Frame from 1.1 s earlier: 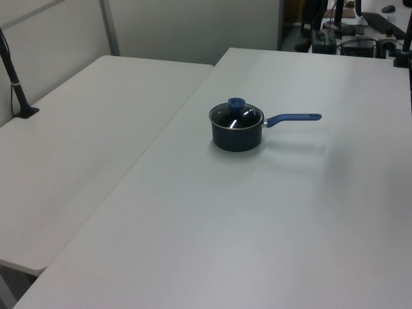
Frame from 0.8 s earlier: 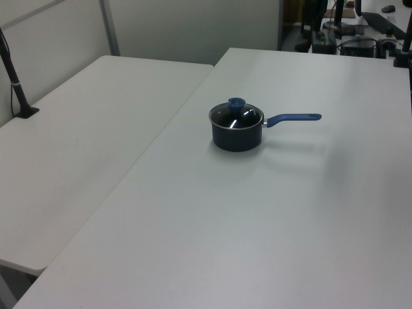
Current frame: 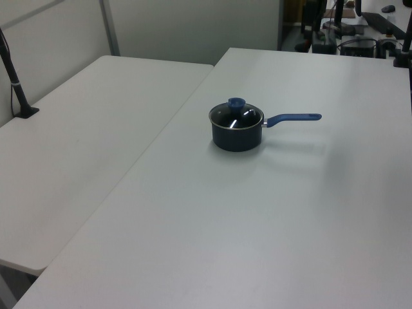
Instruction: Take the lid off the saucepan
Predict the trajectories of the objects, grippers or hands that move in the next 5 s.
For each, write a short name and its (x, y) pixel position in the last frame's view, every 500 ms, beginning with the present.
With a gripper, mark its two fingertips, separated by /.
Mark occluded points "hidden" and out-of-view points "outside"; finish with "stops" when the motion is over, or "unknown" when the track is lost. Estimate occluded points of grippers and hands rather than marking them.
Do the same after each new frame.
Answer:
glass lid with blue knob: (236, 115) (236, 115) (236, 115) (236, 115) (236, 115) (235, 113) (264, 89) (312, 83) (324, 110) (317, 120) (318, 120)
gripper: (316, 31)/(308, 39) (290, 42)/(286, 53) (254, 80)/(242, 90) (242, 97)/(228, 107) (242, 102)/(228, 113) (239, 104)/(229, 112) (264, 76)/(256, 85) (324, 69)/(323, 76) (322, 99)/(321, 108) (321, 103)/(317, 114) (324, 79)/(318, 91)

